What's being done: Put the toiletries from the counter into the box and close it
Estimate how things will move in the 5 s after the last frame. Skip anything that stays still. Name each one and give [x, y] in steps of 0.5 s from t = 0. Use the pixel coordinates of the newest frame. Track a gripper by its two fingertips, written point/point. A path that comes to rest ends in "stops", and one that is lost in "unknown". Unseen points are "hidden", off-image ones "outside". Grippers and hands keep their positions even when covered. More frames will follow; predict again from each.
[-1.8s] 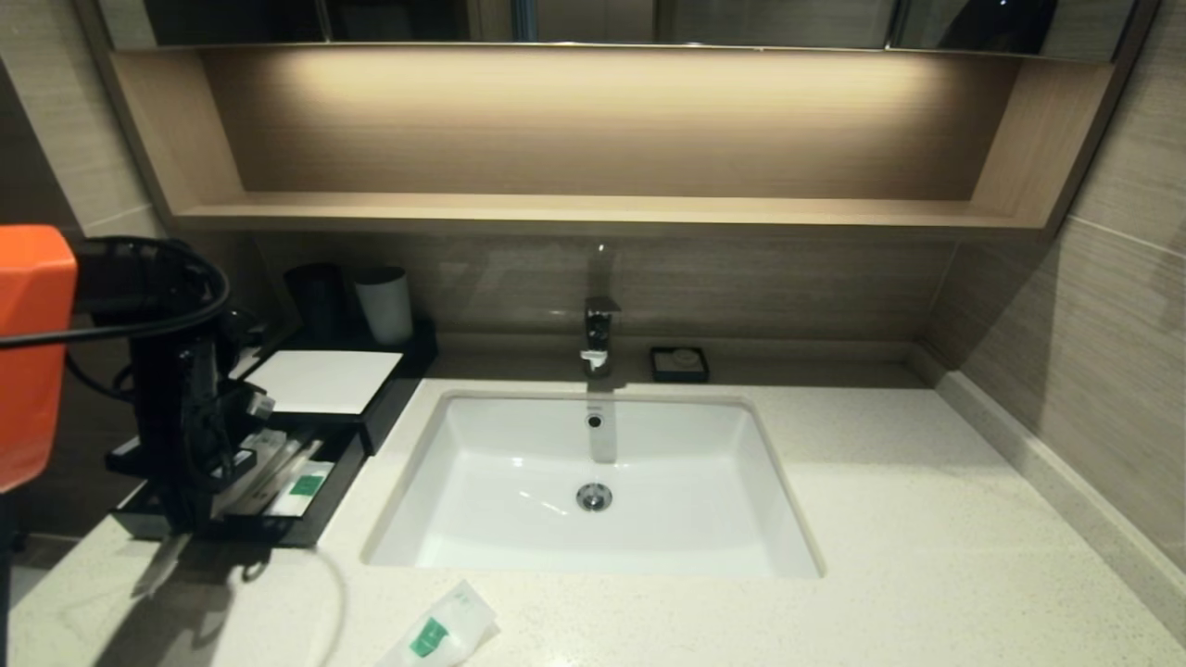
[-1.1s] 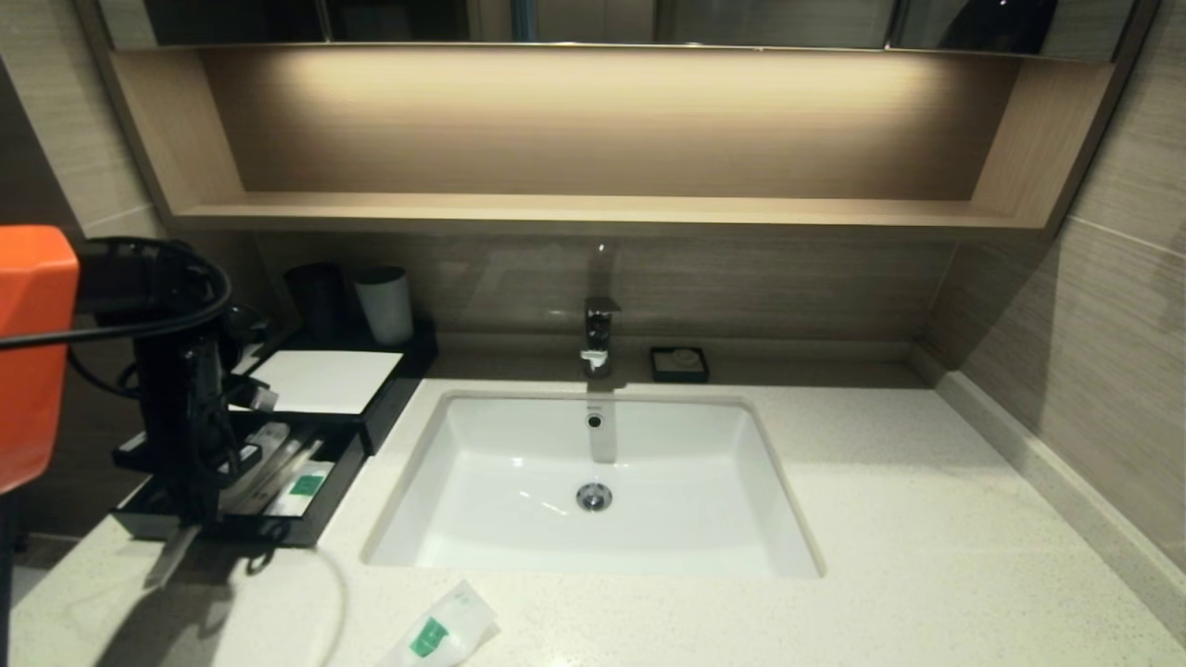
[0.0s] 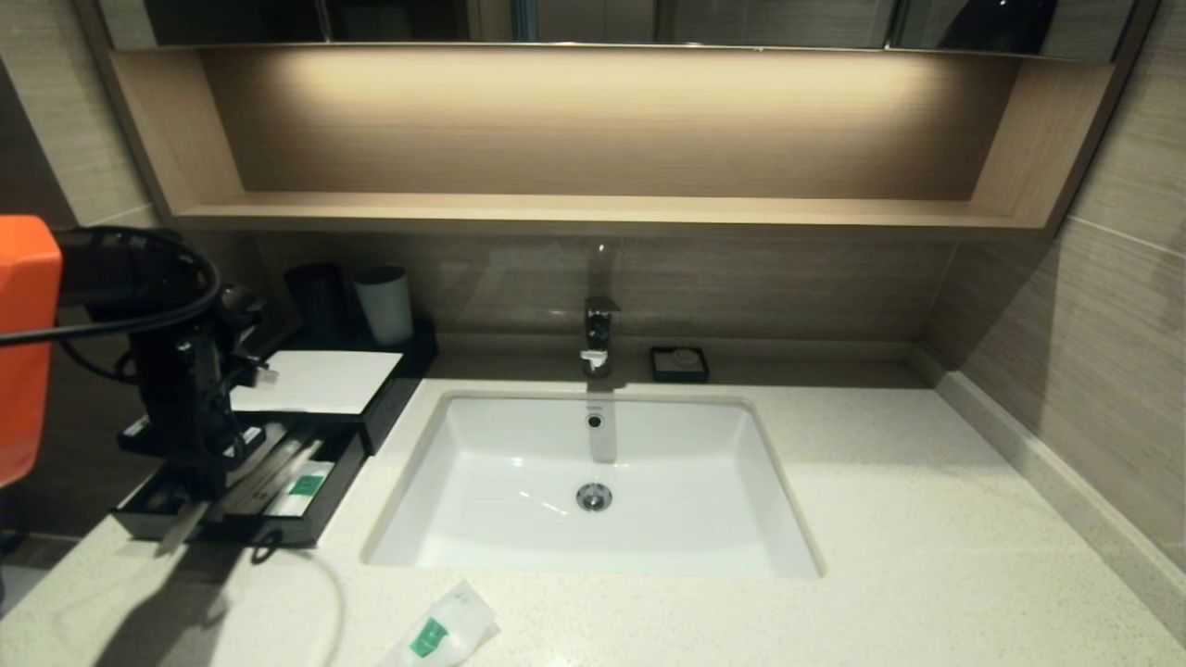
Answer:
long toiletry packet with green label: [204, 491] [215, 485] [226, 478] [231, 472] [232, 471] [230, 471] [227, 471] [222, 471] stops
robot's left gripper: [202, 495]/[211, 497] [216, 487]/[226, 489] [226, 475]/[235, 477] [237, 468]/[246, 470] [241, 467]/[250, 468] [245, 461]/[253, 462] [240, 457]/[249, 458] [227, 458]/[236, 459] [216, 457]/[245, 460] [192, 450]/[260, 457] [170, 428]/[258, 435]

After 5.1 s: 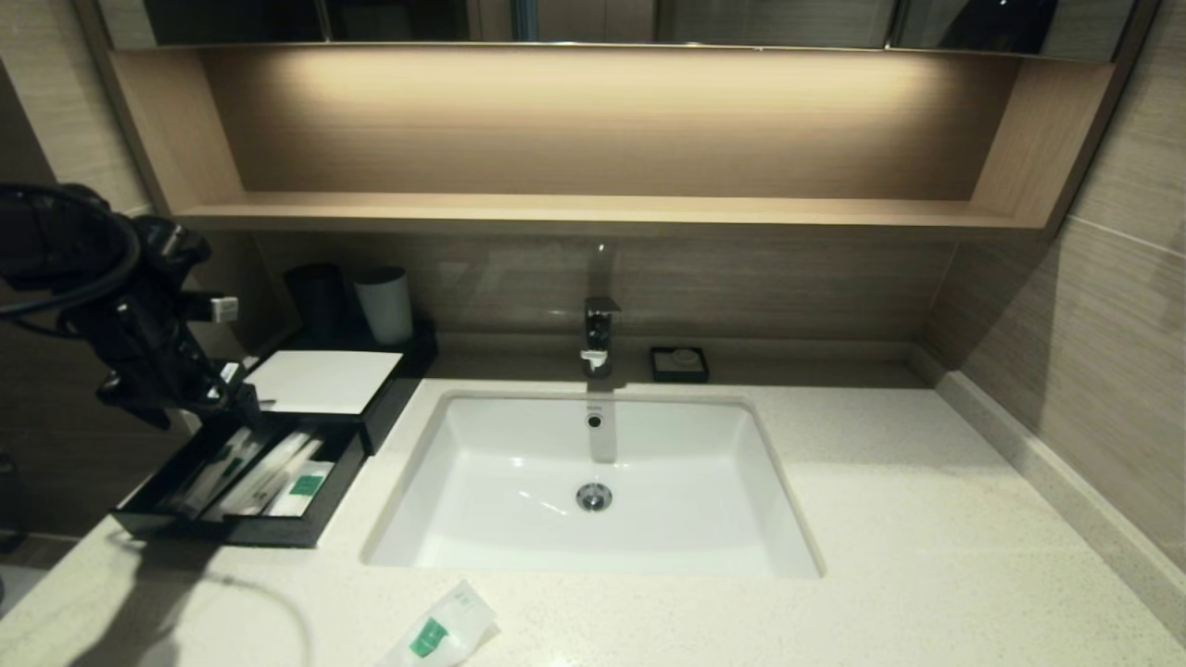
robot's left gripper: [165, 424]/[255, 431] [168, 415]/[235, 414] [214, 466]/[217, 466] [216, 574]/[219, 574] [235, 642]/[238, 643] [287, 650]/[290, 650] [326, 646]/[351, 651] [340, 643]/[421, 661] [354, 624]/[453, 646] [350, 625]/[458, 656] [376, 612]/[485, 640]

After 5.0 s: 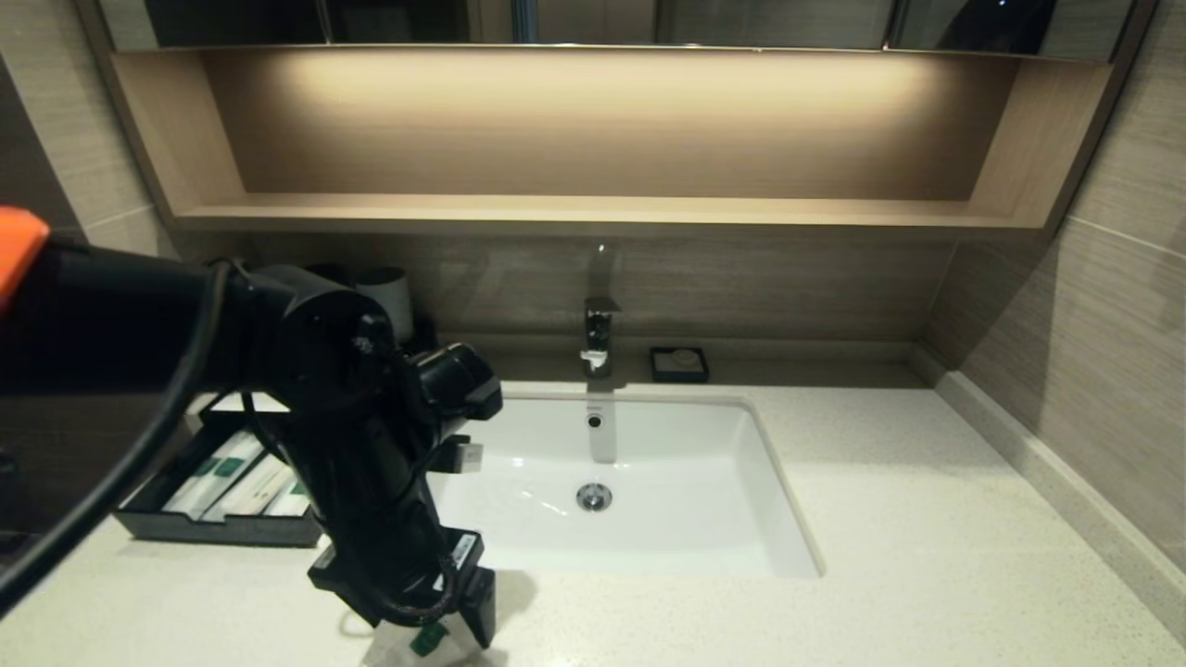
robot's left gripper: [376, 612]/[485, 640] [403, 621]/[516, 644] [416, 635]/[532, 654] [412, 623]/[527, 640] [412, 627]/[531, 616] [417, 625]/[534, 591] [404, 611]/[520, 578] [400, 617]/[515, 588] [401, 624]/[515, 597] [400, 625]/[513, 598] [406, 618]/[516, 588]

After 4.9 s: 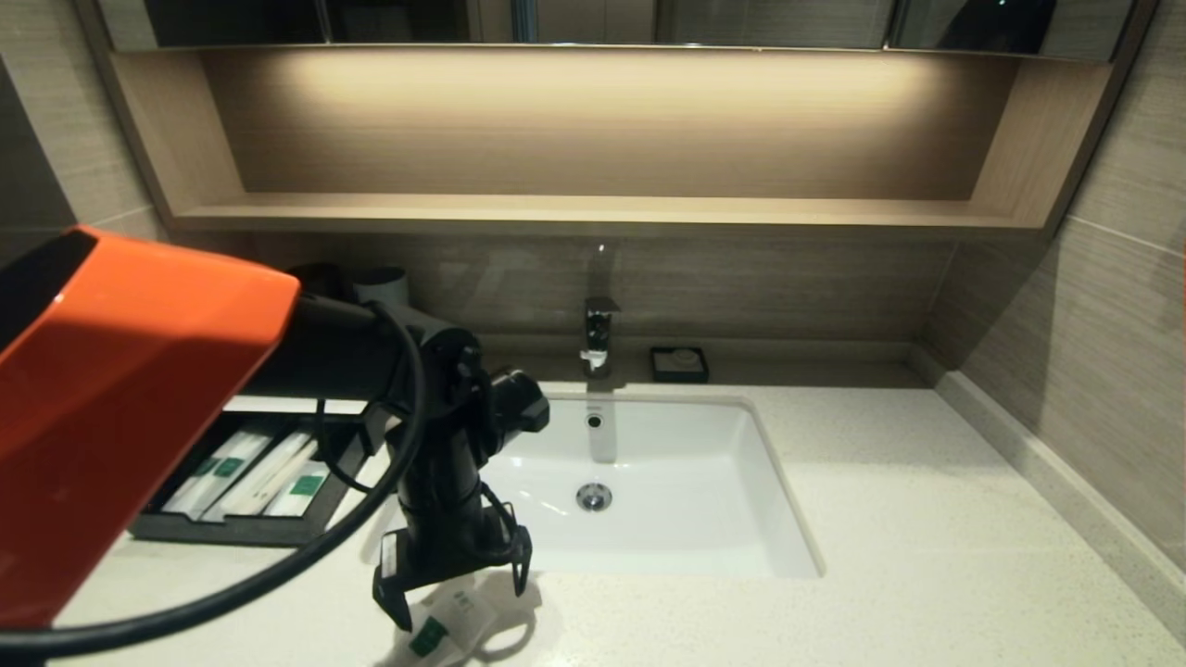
short white packet with green label: [437, 634] [437, 634] [437, 634] [437, 634] [438, 633] [438, 632] [438, 627] [427, 606] [393, 555] [336, 483] [282, 446]
robot's left gripper: [406, 619]/[517, 589] [399, 614]/[510, 582] [399, 615]/[507, 583] [398, 615]/[507, 582] [397, 618]/[506, 585] [428, 613]/[484, 595] [455, 602]/[458, 602] [451, 584]/[454, 583] [407, 534]/[409, 533] [348, 449]/[350, 447] [291, 422]/[293, 420]

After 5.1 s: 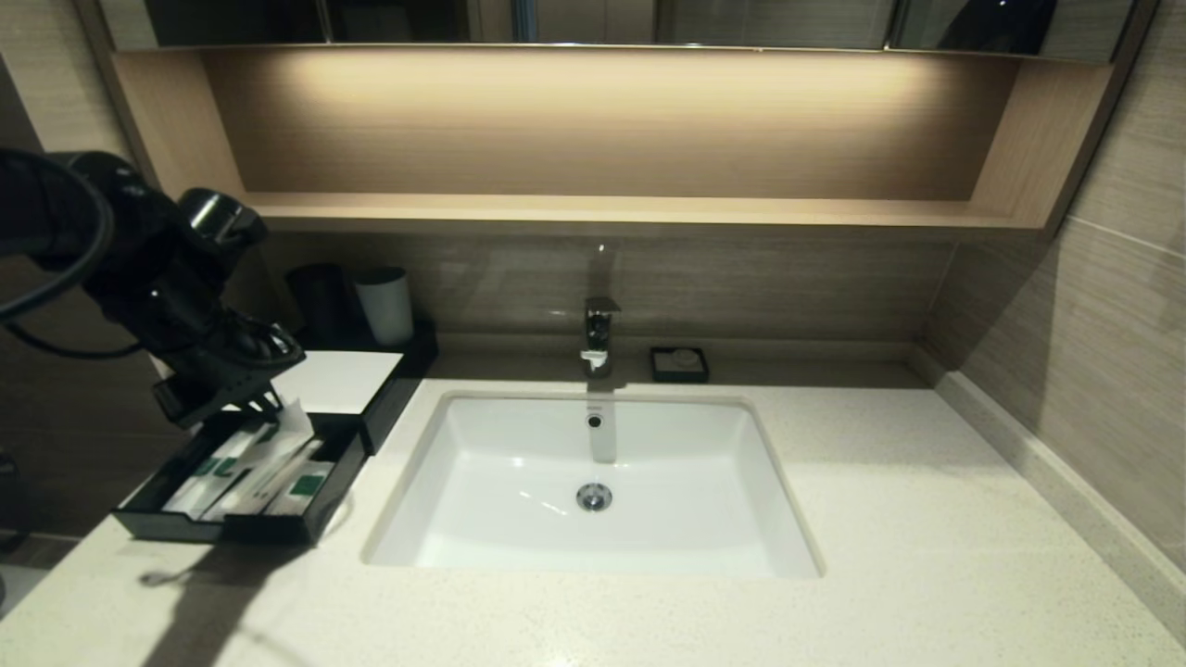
short white packet with green label: [269, 441] [254, 438] [248, 456] [249, 462] [250, 468] [250, 474] [254, 473] [265, 472] [269, 474] stops
robot's left gripper: [276, 418]/[278, 416] [259, 413]/[261, 411] [258, 428]/[260, 427] [262, 437]/[264, 436] [262, 445]/[264, 443] [258, 447]/[260, 447] [260, 445]/[262, 444] [276, 444]/[279, 444] [280, 449]/[282, 448] [282, 456]/[284, 455] [277, 460]/[282, 459]

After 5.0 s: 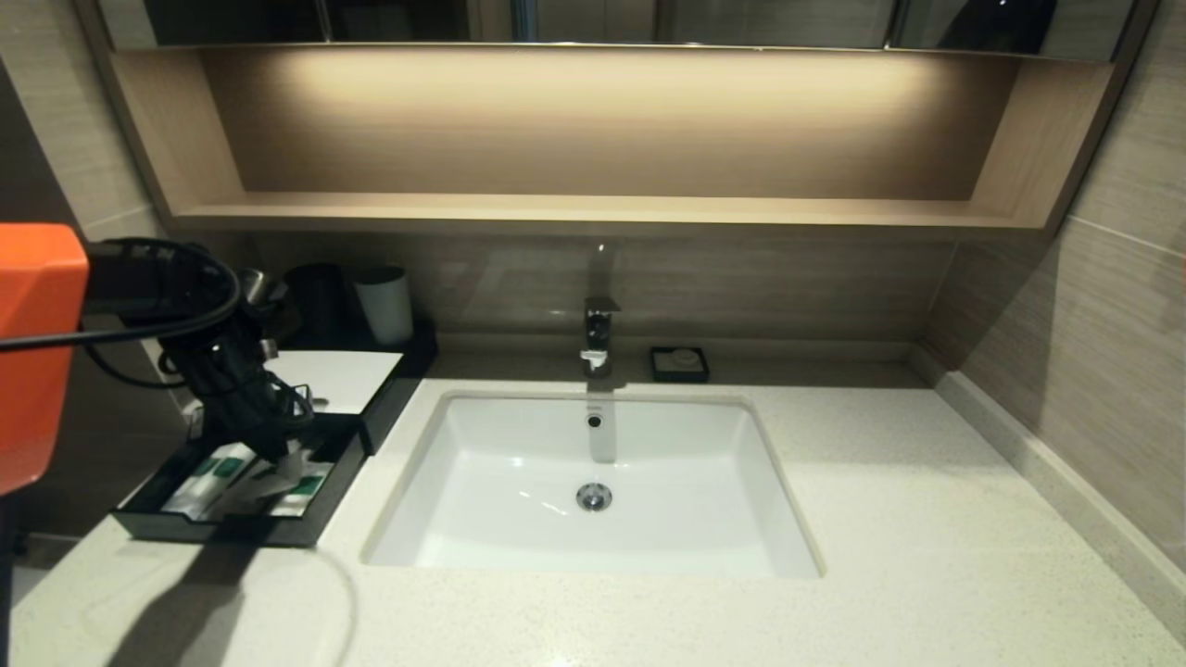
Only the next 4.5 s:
robot's left gripper: [277, 460]/[282, 459] [241, 465]/[302, 451] [205, 455]/[292, 433] [187, 435]/[269, 411] [267, 433]/[270, 432] [277, 446]/[280, 445] [278, 453]/[280, 452] [285, 454]/[287, 453] stops

